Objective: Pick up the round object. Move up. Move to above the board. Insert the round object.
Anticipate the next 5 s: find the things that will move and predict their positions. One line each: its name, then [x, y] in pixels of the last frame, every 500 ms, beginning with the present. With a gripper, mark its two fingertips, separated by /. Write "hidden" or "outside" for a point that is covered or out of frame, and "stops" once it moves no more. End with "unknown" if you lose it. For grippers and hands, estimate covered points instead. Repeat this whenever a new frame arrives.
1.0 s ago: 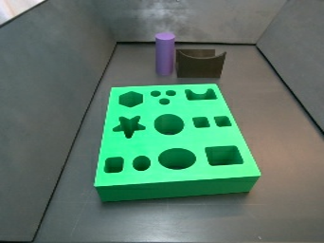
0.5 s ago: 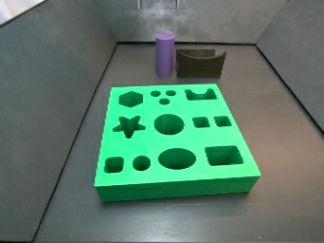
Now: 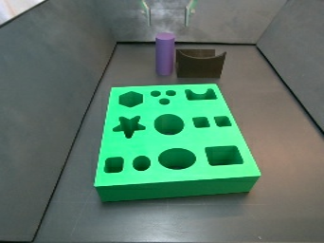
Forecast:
purple cylinder: [165, 54] [165, 54] [165, 54] [164, 53] [164, 47] [164, 31] [162, 18] [160, 5] hidden hidden hidden
gripper: [186, 28]/[154, 29] [185, 47]/[154, 47] [174, 49]/[160, 49] [173, 49]/[159, 49] [173, 45]/[159, 45] [174, 28]/[159, 28] [172, 4]/[156, 4] outside outside outside outside

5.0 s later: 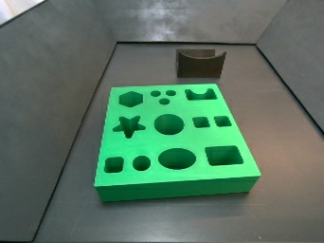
purple cylinder: hidden [160, 0] [159, 1] [159, 10] [158, 29] [160, 51] [165, 68] [166, 84] [167, 98] [169, 102] [170, 112]
gripper: outside outside outside outside [173, 17]/[145, 18] [176, 45]/[149, 46] [181, 60]/[155, 60] [184, 83]/[159, 83] [180, 93]/[156, 92] [184, 98]/[160, 97] [181, 110]/[159, 109]

